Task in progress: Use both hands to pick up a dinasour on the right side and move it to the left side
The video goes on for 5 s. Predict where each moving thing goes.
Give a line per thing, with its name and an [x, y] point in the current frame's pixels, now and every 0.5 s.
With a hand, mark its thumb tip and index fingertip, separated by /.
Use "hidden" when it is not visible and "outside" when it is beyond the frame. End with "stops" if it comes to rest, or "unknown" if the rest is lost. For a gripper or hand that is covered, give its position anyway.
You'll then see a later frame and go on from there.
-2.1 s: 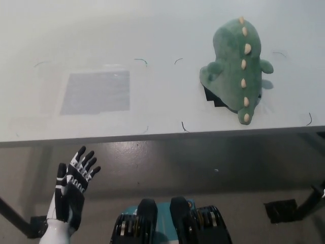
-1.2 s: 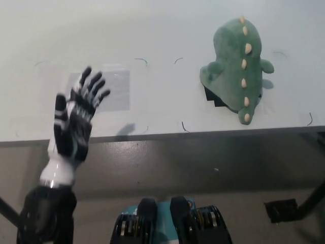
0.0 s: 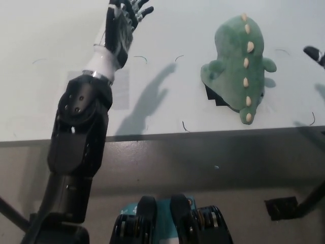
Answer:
green plush dinosaur: [236, 69] [236, 69] [236, 69] [236, 69] [236, 69] [236, 69] [236, 69] [235, 68] [230, 66] [222, 66] [216, 66]
left hand: [113, 0]/[136, 0] [138, 0]/[152, 0] [160, 0]/[171, 0] [173, 0]/[184, 8] [180, 6]/[187, 25] [181, 20]/[184, 39] [182, 33]/[183, 52] [183, 40]/[184, 58] [191, 42]/[192, 60] [198, 43]/[201, 61] [194, 42]/[197, 61]
right hand: [305, 49]/[324, 24] [288, 21]/[311, 0] [276, 22]/[300, 2] [270, 31]/[294, 9] [263, 34]/[287, 15] [258, 34]/[280, 19] [254, 41]/[274, 32] [249, 53]/[269, 45] [235, 54]/[255, 46] [220, 56]/[242, 42] [212, 56]/[238, 39]

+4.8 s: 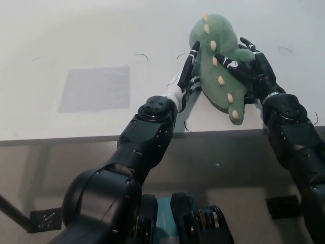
green plush dinosaur: [220, 66] [210, 66] [186, 65] [161, 68] [136, 69] [108, 74] [103, 81] [114, 75] [118, 72] [120, 73] [123, 73]
left hand: [198, 43]/[200, 61] [190, 42]/[192, 60] [166, 41]/[170, 58] [137, 43]/[142, 60] [106, 42]/[115, 58] [76, 48]/[86, 63] [71, 54]/[81, 69] [82, 45]/[91, 61] [86, 42]/[94, 58] [74, 36]/[89, 48] [61, 33]/[80, 42]
right hand: [216, 56]/[241, 39] [206, 56]/[232, 40] [179, 58]/[205, 43] [150, 74]/[178, 48] [124, 84]/[154, 48] [102, 95]/[129, 52] [100, 105]/[123, 61] [111, 98]/[132, 55] [113, 94]/[135, 53] [119, 80]/[138, 42] [127, 71]/[144, 35]

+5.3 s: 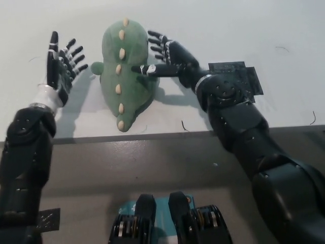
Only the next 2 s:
left hand: [55, 33]/[74, 40] [16, 43]/[38, 41] [19, 64]/[41, 56] [38, 92]/[59, 83] [46, 124]/[66, 113]
right hand: [133, 69]/[149, 32] [173, 59]/[190, 15] [207, 66]/[227, 18] [248, 106]/[268, 58] [268, 137]/[291, 89]

